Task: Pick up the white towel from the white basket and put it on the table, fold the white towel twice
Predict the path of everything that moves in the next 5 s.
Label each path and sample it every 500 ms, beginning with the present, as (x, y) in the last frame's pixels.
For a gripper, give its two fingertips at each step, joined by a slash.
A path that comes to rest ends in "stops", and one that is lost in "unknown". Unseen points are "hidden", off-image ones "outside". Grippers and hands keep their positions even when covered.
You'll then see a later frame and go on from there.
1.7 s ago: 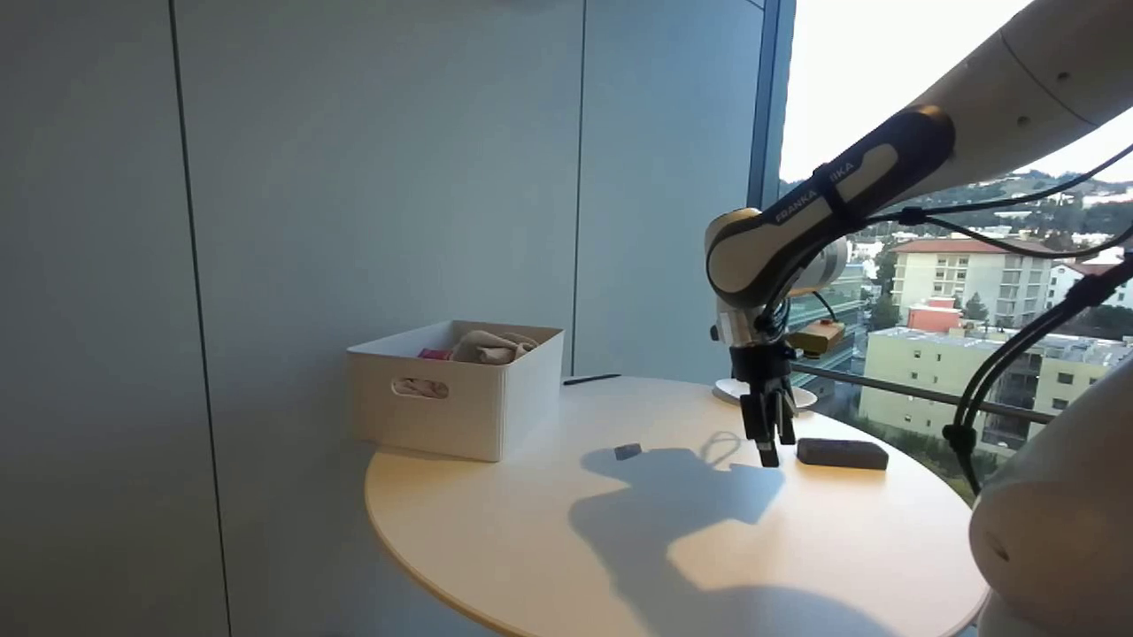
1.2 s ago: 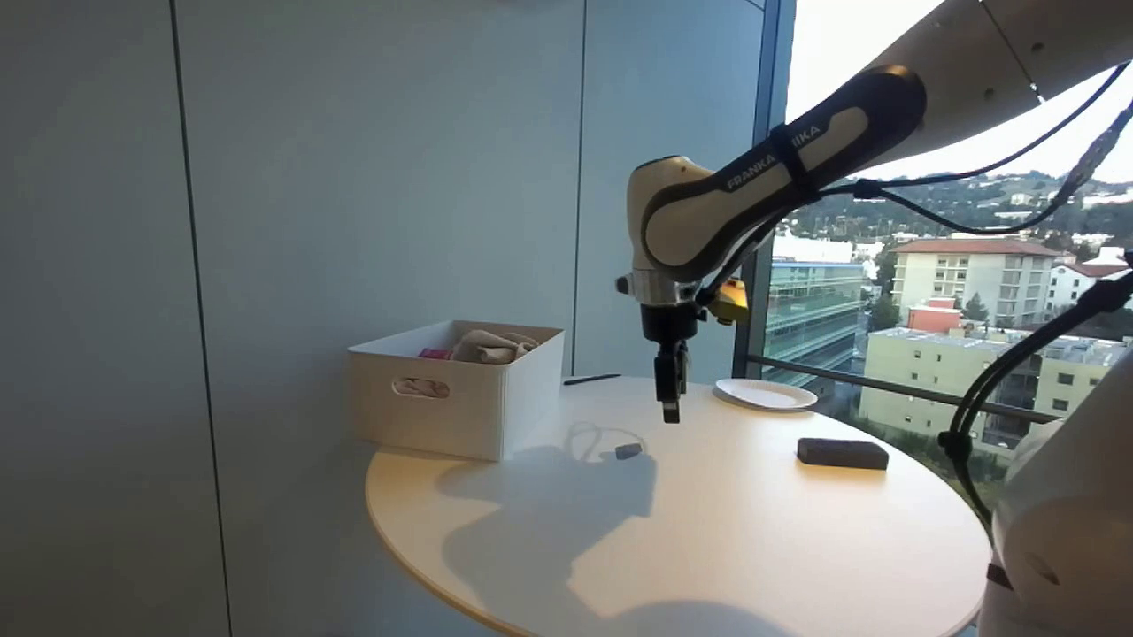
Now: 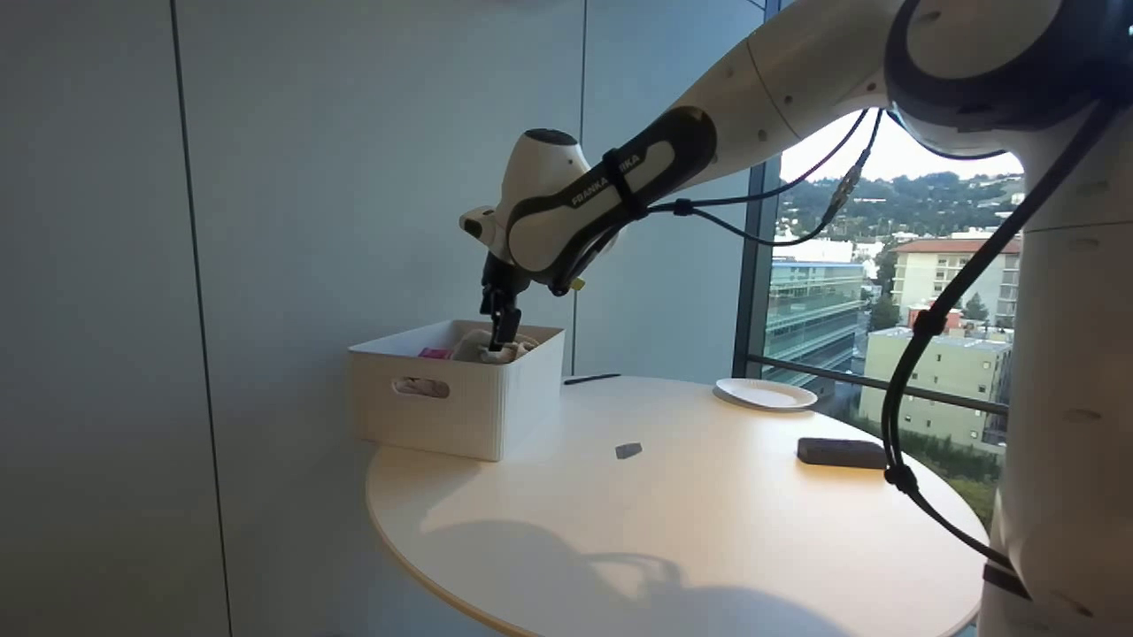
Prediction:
gripper: (485, 313)/(494, 348) (473, 311)/(485, 346) (483, 330)/(488, 347) (494, 315)/(495, 321) (548, 224)/(548, 231) (575, 287)/(578, 309) (507, 321)/(515, 354) (464, 281)/(471, 318) (480, 296)/(481, 329) (475, 342)/(474, 365) (473, 342)/(473, 347)

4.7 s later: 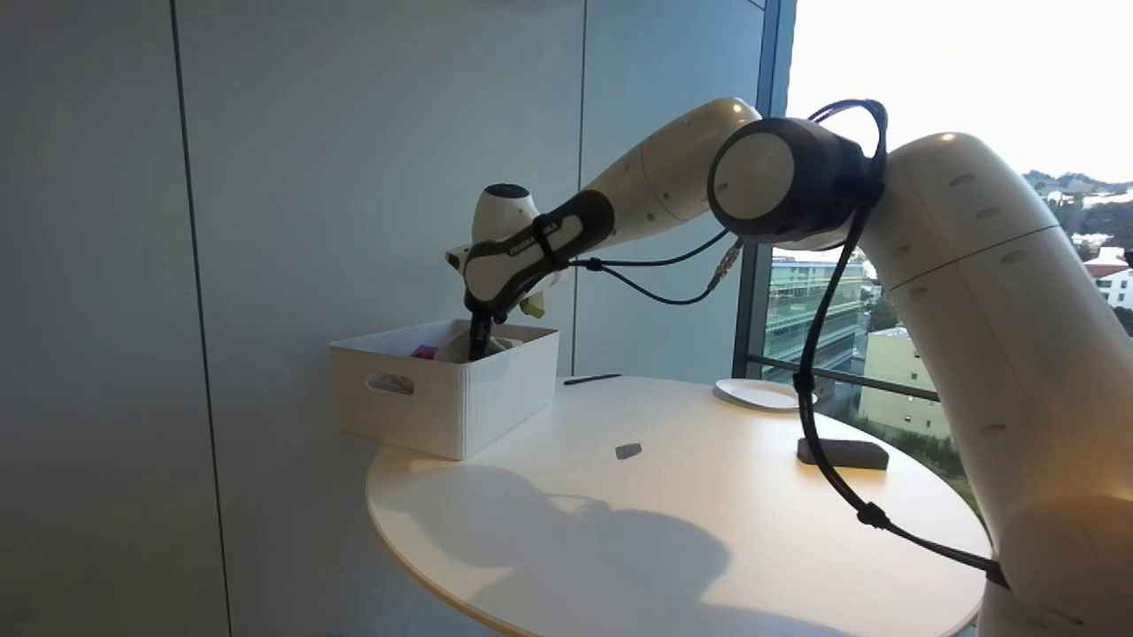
white towel: (478, 350) (480, 349) (480, 348) (480, 339) (495, 298) (614, 252) (707, 274) (778, 356) (774, 402) (732, 425) (690, 448)
gripper: (475, 345)/(474, 360) (472, 334)/(472, 335) (474, 325)/(474, 328) (473, 310)/(472, 311) (509, 213)/(509, 214) (605, 140)/(604, 140) (726, 156)/(725, 157) (790, 257)/(789, 258) (712, 356)/(711, 357) (644, 417)/(644, 418) (585, 450)/(584, 451)

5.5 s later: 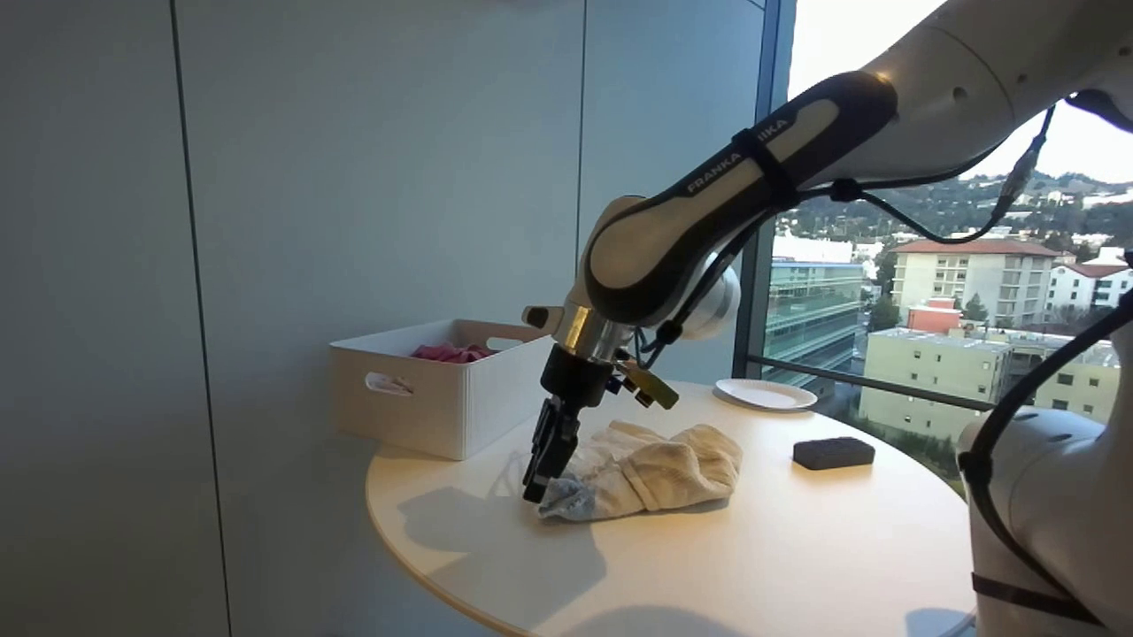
white towel: (644, 472) (644, 472) (644, 473) (644, 474) (644, 475) (644, 477) (645, 475) (645, 452) (641, 442) (635, 450) (634, 455)
gripper: (530, 484)/(531, 498) (589, 419)/(601, 449) (670, 423)/(678, 453) (689, 448)/(695, 463) (679, 459)/(687, 469) (681, 487)/(690, 495) (681, 497)/(684, 499) (667, 413)/(669, 416) (639, 383)/(640, 386) (658, 410)/(659, 413) (648, 404)/(651, 413)

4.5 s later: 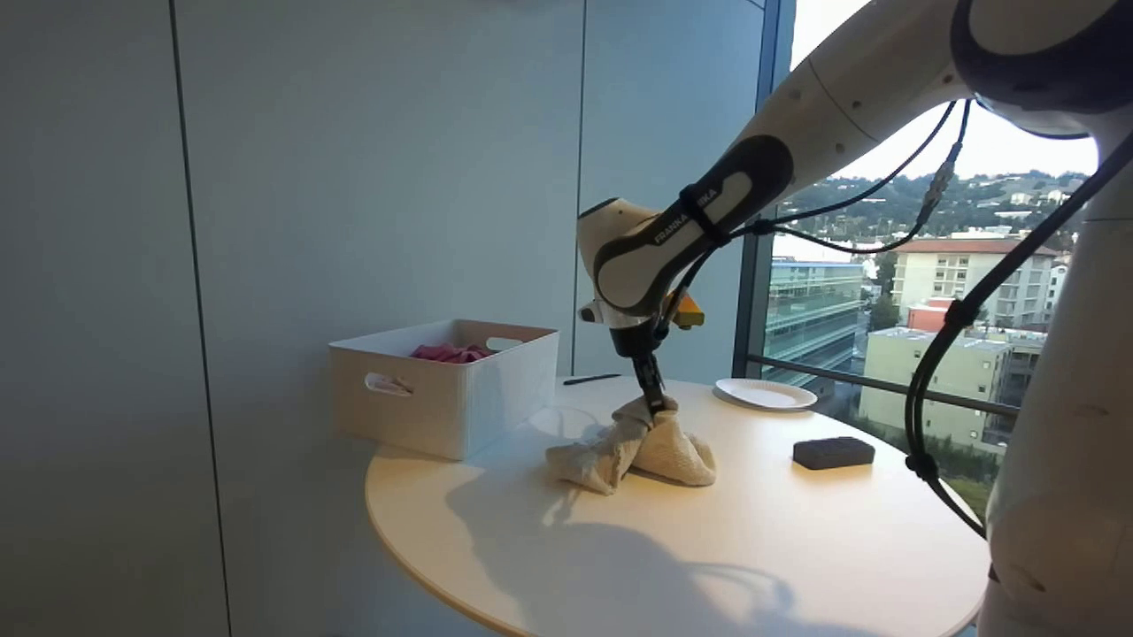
white towel: (635, 449) (634, 454) (634, 455) (634, 455) (634, 455) (634, 455) (636, 454) (639, 453) (630, 441) (620, 427) (628, 434)
gripper: (658, 408)/(659, 411) (650, 407)/(653, 415) (614, 378)/(627, 390) (603, 425)/(624, 432) (563, 463)/(591, 482) (552, 469)/(585, 492) (552, 472)/(572, 486) (551, 472)/(555, 475) (514, 413)/(519, 416) (586, 334)/(589, 337) (652, 383)/(654, 385)

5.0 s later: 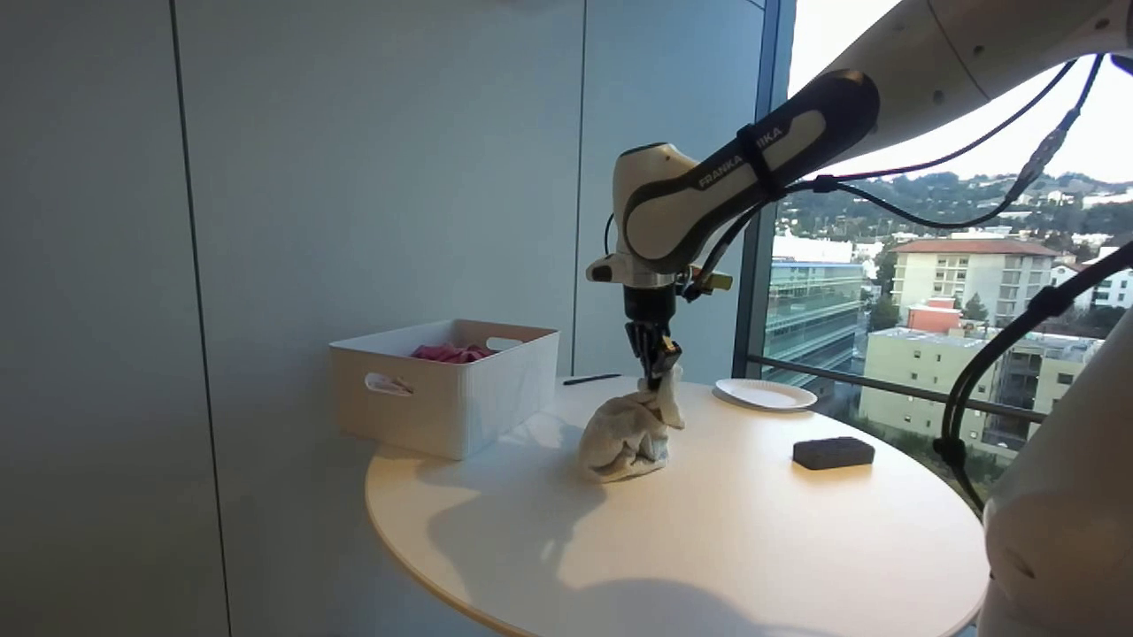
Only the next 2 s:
white towel: (628, 434) (625, 446) (609, 442) stops
gripper: (652, 383)/(654, 385) (641, 435)/(643, 436) (593, 442)/(595, 444) (590, 445)/(600, 455) (572, 379)/(591, 405)

